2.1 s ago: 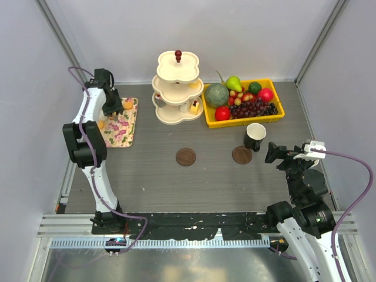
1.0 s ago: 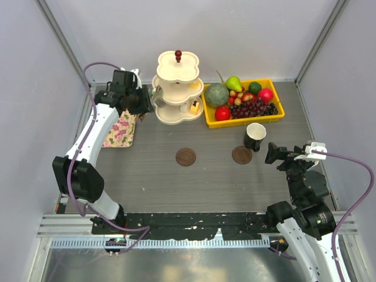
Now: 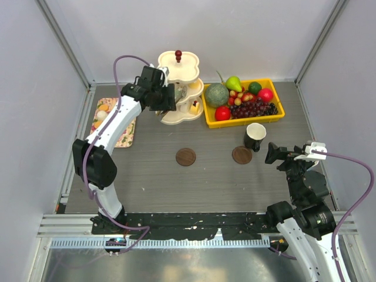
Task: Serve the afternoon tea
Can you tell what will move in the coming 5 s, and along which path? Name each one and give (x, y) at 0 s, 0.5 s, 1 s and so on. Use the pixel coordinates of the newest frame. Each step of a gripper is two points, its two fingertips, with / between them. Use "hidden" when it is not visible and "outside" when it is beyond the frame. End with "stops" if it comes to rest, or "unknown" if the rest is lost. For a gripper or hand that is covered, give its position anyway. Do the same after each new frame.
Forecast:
metal tongs: (173, 102) (166, 105) (142, 123) (112, 129) (104, 126) (101, 120) (102, 119) (102, 119) (107, 108) (138, 96) (154, 97)
white round pastry: (102, 116) (102, 116) hidden hidden hidden hidden hidden hidden (110, 96) (145, 81) (160, 85)
robot's left gripper: (164, 109)/(175, 108) (158, 108)/(171, 108) (133, 130)/(143, 129) (106, 136)/(115, 132) (99, 128)/(109, 122) (97, 126)/(107, 120) (100, 127)/(109, 121) (102, 124)/(109, 119) (106, 115)/(113, 111) (137, 103)/(144, 101) (154, 102)/(160, 101)

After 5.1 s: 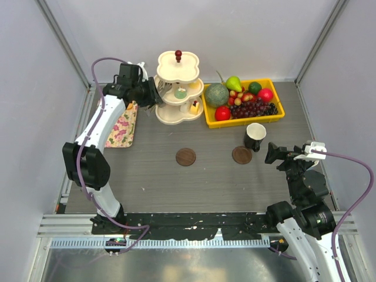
metal tongs: (158, 98) (159, 98) (152, 99) (131, 115) (112, 129) (112, 124) (111, 120) (115, 106) (132, 83) (154, 70) (160, 72)
orange round cookie: hidden hidden hidden hidden (115, 115) (114, 111) (113, 107) (118, 92) (137, 65) (161, 53) (168, 59)
robot's left gripper: (155, 103)/(161, 101) (152, 104)/(163, 101) (146, 109)/(155, 107) (118, 128)/(127, 125) (111, 137)/(121, 132) (112, 128)/(121, 123) (113, 128)/(120, 124) (109, 115)/(116, 111) (133, 84)/(141, 82) (152, 75)/(159, 73) (154, 80)/(165, 78)

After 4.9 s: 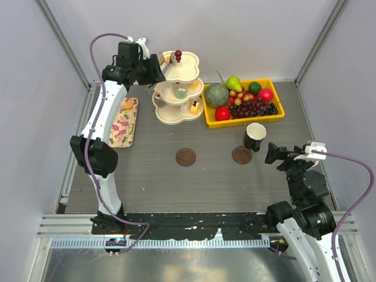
metal tongs: (160, 73) (153, 68) (124, 87) (104, 122) (100, 131) (99, 131) (99, 131) (98, 129) (104, 114) (132, 92) (164, 83)
orange round cookie: hidden hidden (99, 125) hidden hidden hidden hidden hidden (110, 93) (139, 73) (173, 64)
robot's left gripper: (155, 80)/(164, 78) (149, 77)/(157, 76) (122, 95)/(131, 93) (101, 132)/(110, 127) (98, 139)/(108, 133) (96, 141)/(106, 134) (97, 137)/(106, 131) (101, 136)/(108, 131) (102, 123)/(109, 118) (128, 97)/(136, 95) (160, 88)/(169, 88)

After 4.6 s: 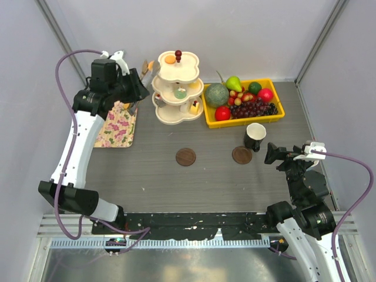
metal tongs: (142, 86) (172, 82) (173, 82) (173, 82) (155, 85) (126, 107) (120, 112) (122, 110) (123, 110) (131, 98) (139, 85)
orange round cookie: (150, 66) (182, 63) (185, 67) (188, 71) stops
orange round cookie: (128, 105) hidden hidden hidden hidden (128, 105) (128, 105) hidden hidden hidden (150, 62)
robot's left gripper: (140, 94)/(148, 92) (169, 88)/(177, 88) (172, 90)/(182, 90) (171, 90)/(182, 90) (143, 92)/(153, 91) (117, 114)/(126, 111) (118, 118)/(127, 114) (120, 114)/(129, 110) (121, 118)/(129, 115) (118, 110)/(125, 107) (132, 93)/(140, 91)

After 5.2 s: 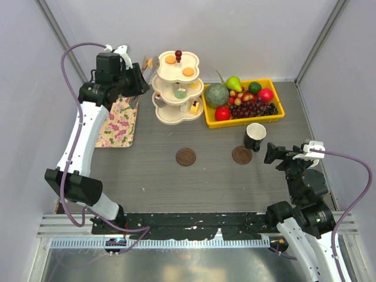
metal tongs: (142, 81) (154, 80) (154, 80) (128, 80) (109, 108) (104, 115) (103, 115) (103, 115) (106, 101) (121, 85) (148, 70)
orange round cookie: (150, 62) (162, 68) (169, 73) stops
orange round cookie: hidden hidden hidden (104, 107) hidden hidden hidden hidden (110, 83) (125, 71) (156, 50)
robot's left gripper: (140, 88)/(148, 87) (153, 87)/(161, 86) (151, 89)/(163, 88) (123, 88)/(133, 86) (105, 117)/(114, 113) (103, 125)/(112, 119) (101, 122)/(110, 116) (104, 119)/(110, 115) (103, 109)/(109, 105) (122, 94)/(129, 90) (147, 77)/(154, 75)

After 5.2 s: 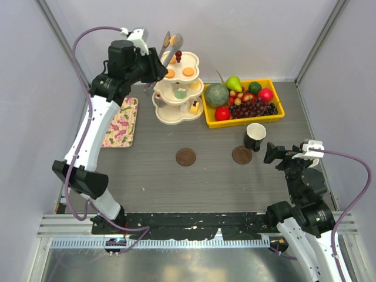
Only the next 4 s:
metal tongs: (162, 63) (179, 68) (176, 79) (177, 79) (173, 65) (139, 85) (112, 116) (115, 122) (119, 128)
orange round cookie: (173, 41) (189, 50) (188, 59) (188, 63) stops
robot's left gripper: (159, 71)/(167, 70) (172, 74)/(180, 76) (170, 79)/(179, 82) (169, 78)/(179, 81) (166, 70)/(176, 73) (125, 94)/(135, 94) (109, 124)/(117, 121) (105, 127)/(118, 123) (107, 123)/(122, 117)

